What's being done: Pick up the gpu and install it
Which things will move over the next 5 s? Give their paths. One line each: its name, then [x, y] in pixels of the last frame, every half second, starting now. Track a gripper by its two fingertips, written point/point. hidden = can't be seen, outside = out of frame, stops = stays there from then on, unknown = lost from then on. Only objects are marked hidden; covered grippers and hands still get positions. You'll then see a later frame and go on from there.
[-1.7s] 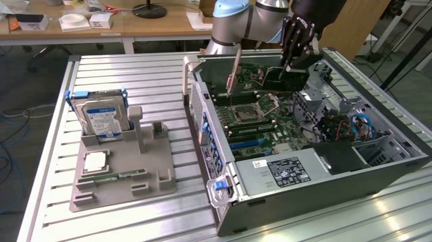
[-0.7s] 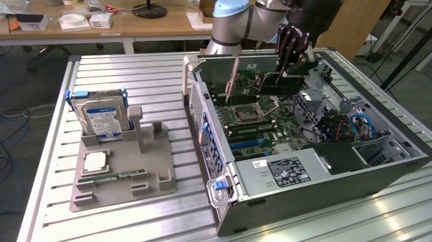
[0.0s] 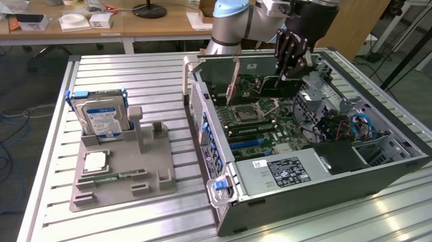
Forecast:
graphics card with black heatsink: [265, 88] [265, 88] [264, 90] [264, 92] [263, 94] stops
gripper: [276, 82]/[278, 87] [276, 82]/[279, 87] [276, 83]/[279, 88] [275, 86]/[278, 91] [274, 89]/[277, 94] stops

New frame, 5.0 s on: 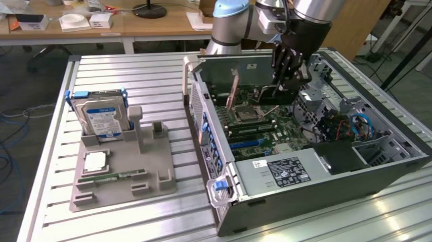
graphics card with black heatsink: [263, 97] [262, 98] [262, 99] [261, 101] [261, 103] [260, 104] [260, 105] [260, 107] [259, 108] stops
gripper: [273, 91]/[276, 96] [273, 92]/[275, 97] [273, 92]/[275, 97] [273, 93]/[275, 98] [272, 96]/[275, 101] [272, 98]/[275, 104] [272, 100]/[274, 105] [272, 100]/[274, 105] [271, 101]/[274, 107] [271, 104]/[273, 109] [270, 105]/[273, 110]

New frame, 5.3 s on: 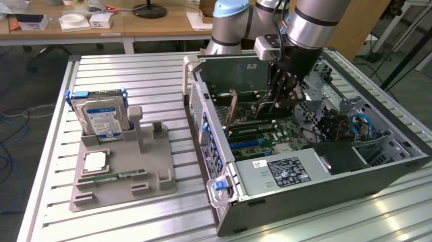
gripper: [270, 106]/[273, 111] [270, 107]/[272, 112] [269, 108]/[272, 113] [269, 108]/[272, 113] [269, 108]/[272, 113] [269, 110]/[272, 115] [269, 112]/[271, 117] [268, 113]/[271, 118] stops

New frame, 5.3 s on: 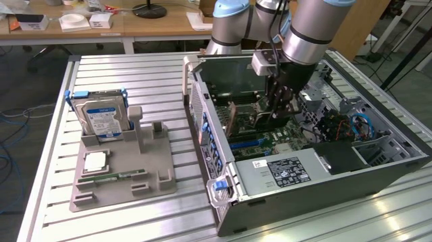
graphics card with black heatsink: [257, 122] [256, 123] [255, 124] [255, 125] [254, 125] [253, 127] [252, 128] [251, 129] [250, 131] stops
gripper: [268, 116]/[270, 121] [267, 118]/[270, 123] [267, 118]/[269, 123] [267, 118]/[269, 123] [266, 119]/[268, 124] [265, 121]/[267, 126] [264, 122]/[267, 127] [263, 123]/[266, 128] [262, 124]/[265, 129] [260, 125]/[263, 130] [259, 127]/[262, 132]

